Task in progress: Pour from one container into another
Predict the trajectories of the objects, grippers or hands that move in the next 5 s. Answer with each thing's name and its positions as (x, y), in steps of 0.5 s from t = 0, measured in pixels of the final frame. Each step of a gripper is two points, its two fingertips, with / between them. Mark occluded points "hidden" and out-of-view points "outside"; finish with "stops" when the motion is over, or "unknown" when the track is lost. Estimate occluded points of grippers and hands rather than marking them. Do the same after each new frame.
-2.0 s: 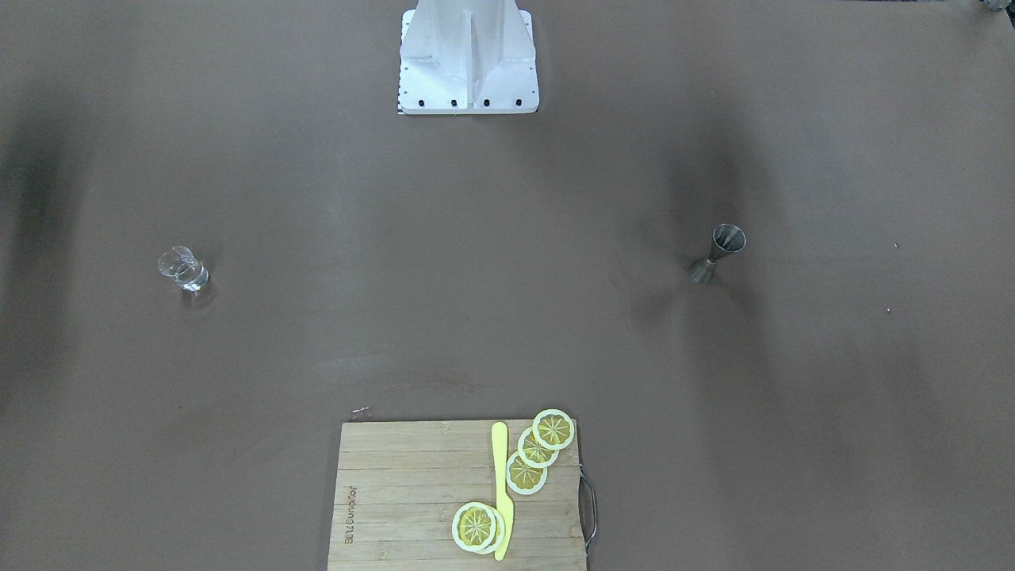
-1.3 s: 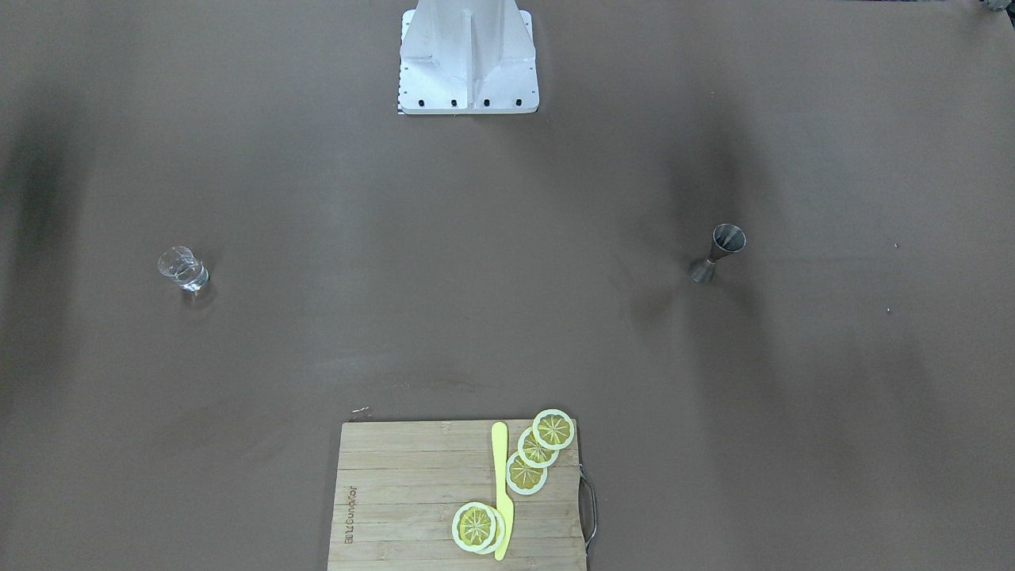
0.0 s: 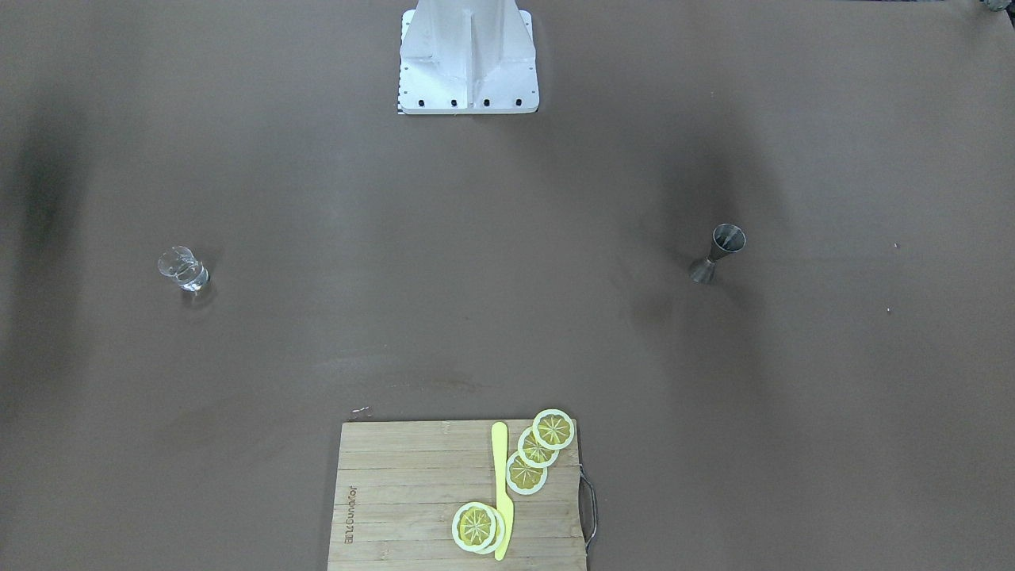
robot's left gripper: outside outside outside/(981, 217) (972, 195)/(910, 200) (893, 193)/(833, 201) (828, 208)/(769, 216) (771, 217)/(714, 222) (756, 235)/(702, 240) (743, 244)/(690, 249) (739, 252)/(687, 256) (736, 255)/(685, 258)
robot's right gripper: outside outside outside outside outside (70, 237)/(18, 287) (107, 237)/(66, 288) (124, 232)/(88, 283) (152, 233)/(122, 284) (149, 246)/(123, 297) (158, 240)/(133, 292)

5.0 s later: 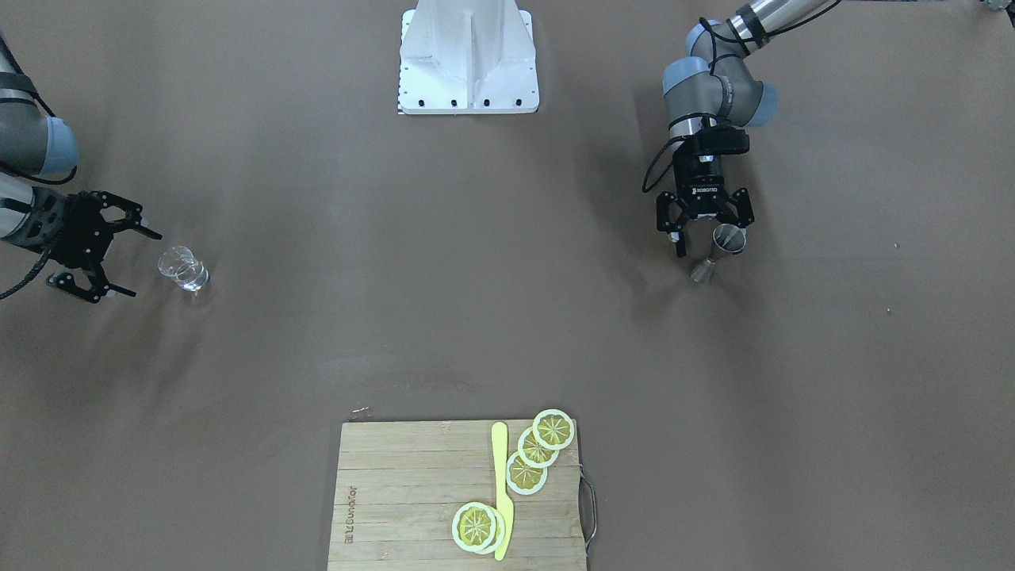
steel double-cone jigger: (717, 254) (717, 254) (717, 254) (717, 254) (717, 254) (717, 253) (717, 253) (712, 251) (703, 249) (694, 248) (652, 261)
robot's left gripper: (736, 255)/(685, 258) (740, 256)/(688, 259) (744, 258)/(693, 262) (743, 261)/(696, 264) (732, 266)/(699, 268) (729, 268)/(703, 270) (730, 269)/(706, 270) (728, 270)/(715, 271) (723, 268)/(711, 269) (696, 267)/(683, 267) (659, 283)/(645, 283)
robot's right gripper: (159, 241)/(135, 292) (164, 251)/(142, 303) (168, 253)/(146, 305) (166, 250)/(144, 302) (168, 242)/(148, 294) (178, 248)/(159, 300) (187, 251)/(169, 303) (191, 246)/(174, 298) (191, 243)/(175, 295) (201, 245)/(185, 294) (202, 244)/(188, 288)

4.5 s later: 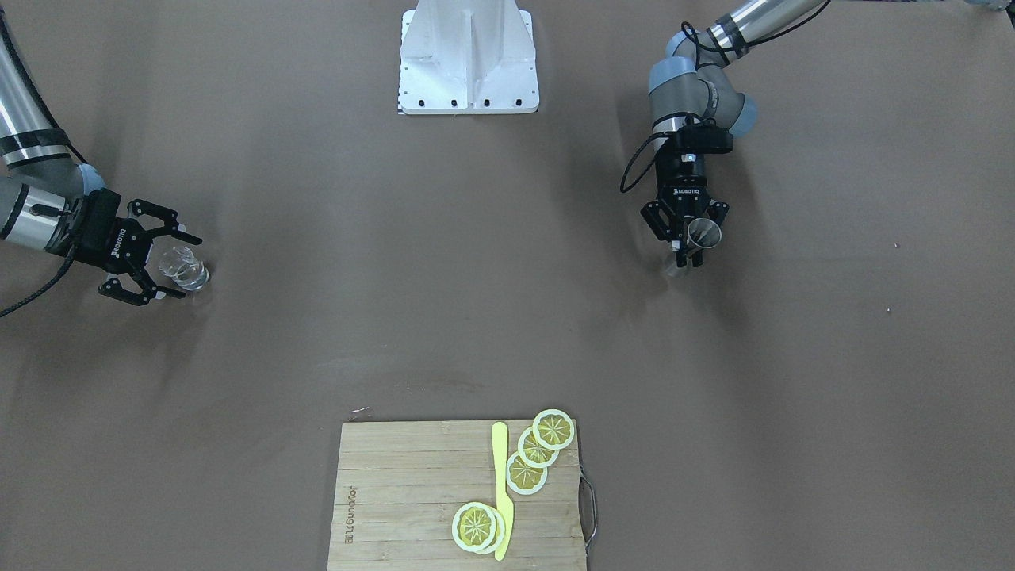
small clear glass beaker: (184, 268) (184, 266) (185, 265) (186, 263) (189, 261) (167, 273) (161, 285) (163, 295) (161, 303) (162, 306) (175, 295)
steel double-cone jigger: (695, 247) (653, 261) (612, 275) (569, 290) (516, 310) (464, 326) (426, 328) (395, 324) (388, 324) stops
robot's left gripper: (696, 267)/(684, 267) (660, 283)/(646, 282) (613, 302)/(598, 301) (578, 316)/(562, 315) (524, 338)/(508, 337) (473, 355)/(457, 354) (435, 352)/(420, 352) (412, 346)/(399, 346) (400, 346)/(387, 346) stops
robot's right gripper: (200, 245)/(185, 294) (202, 244)/(188, 289) (201, 248)/(188, 286) (201, 255)/(192, 282) (203, 251)/(194, 279) (183, 263)/(173, 293) (178, 275)/(165, 307) (184, 286)/(169, 319) (184, 295)/(166, 330) (182, 296)/(162, 332) (196, 264)/(175, 299)

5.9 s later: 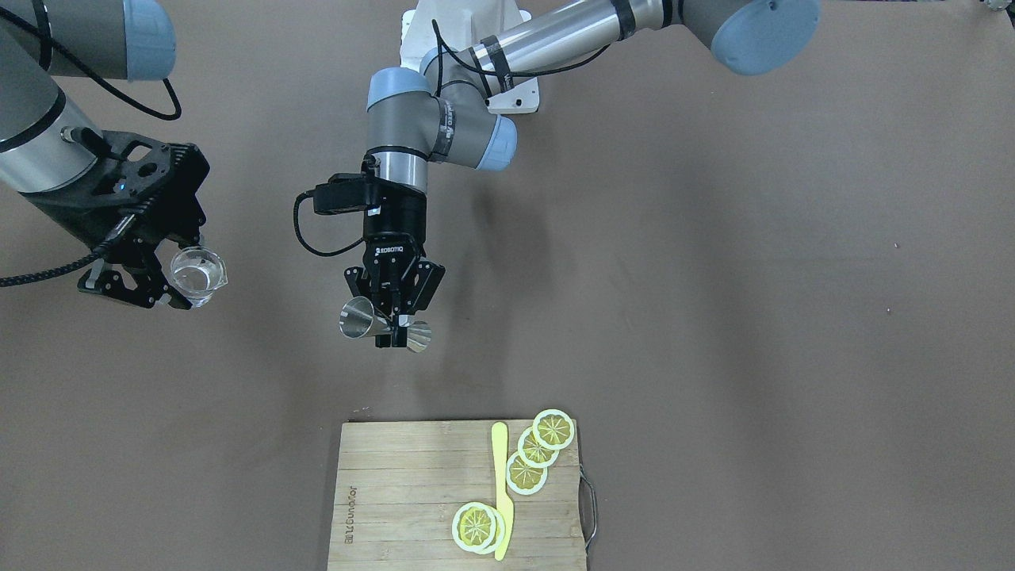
small clear glass beaker: (198, 274) (207, 283) (230, 283) (254, 284) (277, 287) (300, 290) (305, 294) stops
robot's right gripper: (209, 269)/(188, 305) (220, 279)/(197, 316) (243, 278)/(218, 315) (276, 290)/(253, 328) (299, 288)/(278, 326) (309, 286)/(290, 323) stops

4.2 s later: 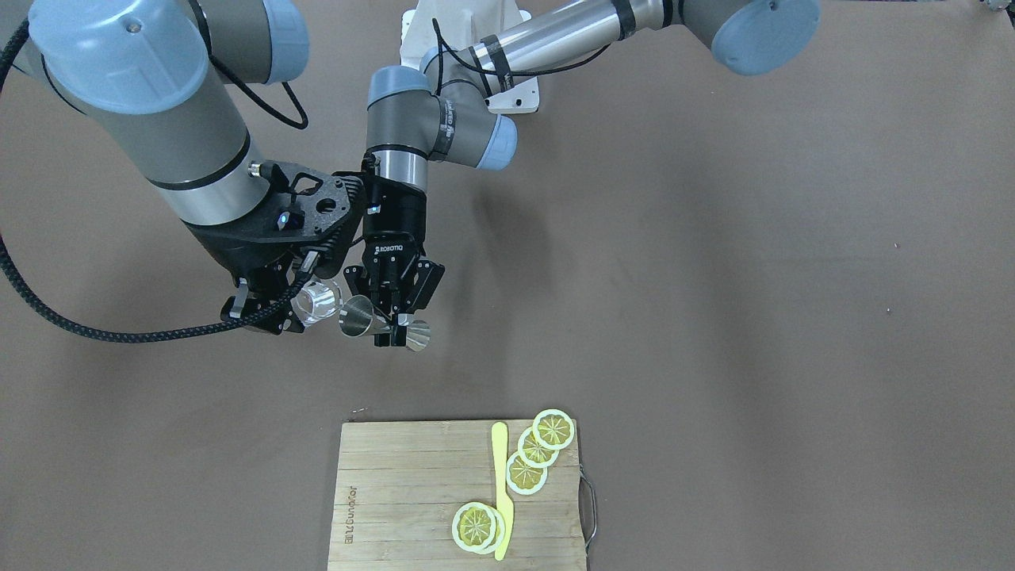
small clear glass beaker: (314, 300) (313, 297) (312, 293) (315, 289) (317, 285) (318, 282) (319, 280) (320, 278) (310, 274) (295, 269) (269, 260)
steel double-cone jigger: (382, 324) (381, 322) (381, 320) (380, 320) (379, 320) (379, 320) (379, 320) (379, 320) (375, 317) (369, 312) (362, 305)
robot's left gripper: (397, 347)/(384, 347) (396, 346)/(383, 346) (395, 344)/(382, 344) (395, 344)/(382, 344) (395, 344)/(382, 344) (395, 344)/(382, 344) (394, 344)/(381, 344) (394, 344)/(381, 344) (394, 344)/(381, 344) (388, 340)/(375, 340) (376, 327)/(363, 327)
robot's right gripper: (314, 292)/(298, 329) (313, 289)/(298, 326) (308, 287)/(294, 324) (309, 283)/(295, 320) (308, 277)/(296, 314) (310, 273)/(299, 310) (311, 271)/(300, 307) (309, 270)/(299, 307) (306, 272)/(297, 308) (293, 266)/(281, 302) (268, 261)/(254, 295)

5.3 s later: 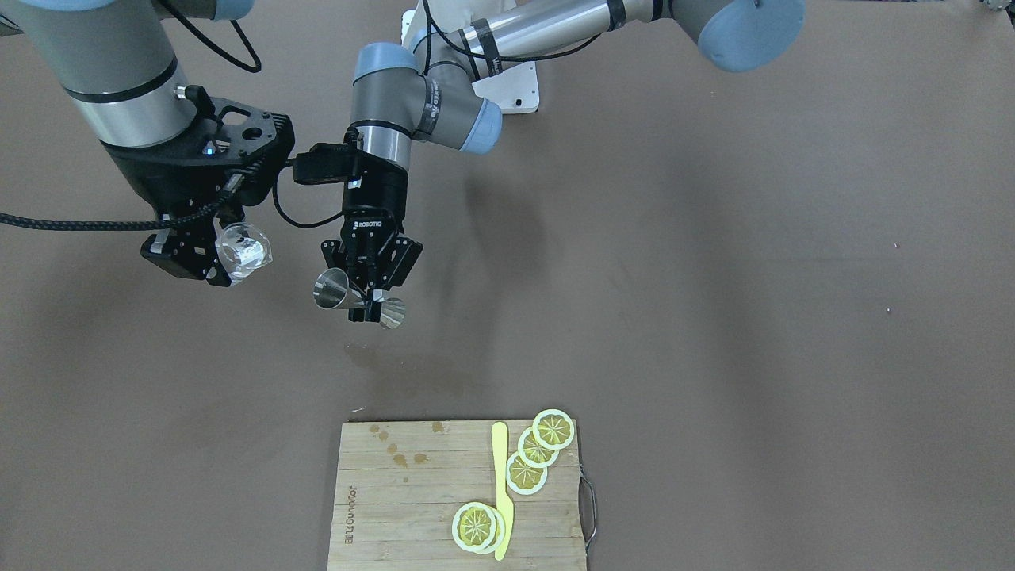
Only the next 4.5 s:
small clear glass beaker: (243, 251) (185, 256) (129, 262) (105, 260) (81, 258) (67, 268) (61, 289) (56, 311) (68, 311) (76, 311)
steel double-cone jigger: (357, 298) (365, 291) (375, 284) (440, 290) (504, 295) (584, 285) (677, 260) (770, 235) (784, 208) (793, 189)
robot's left gripper: (371, 323)/(358, 322) (365, 312)/(351, 311) (386, 312)/(371, 309) (434, 327)/(418, 323) (501, 328)/(484, 323) (581, 318)/(565, 312) (682, 287)/(666, 282) (767, 261)/(751, 258) (789, 228)/(775, 226) (787, 208)/(774, 206)
robot's right gripper: (243, 250)/(225, 284) (194, 254)/(172, 288) (148, 256)/(120, 291) (114, 258)/(82, 293) (96, 255)/(64, 289) (100, 259)/(72, 292) (91, 283)/(64, 314) (81, 304)/(54, 334) (82, 308)/(57, 337) (109, 303)/(85, 330)

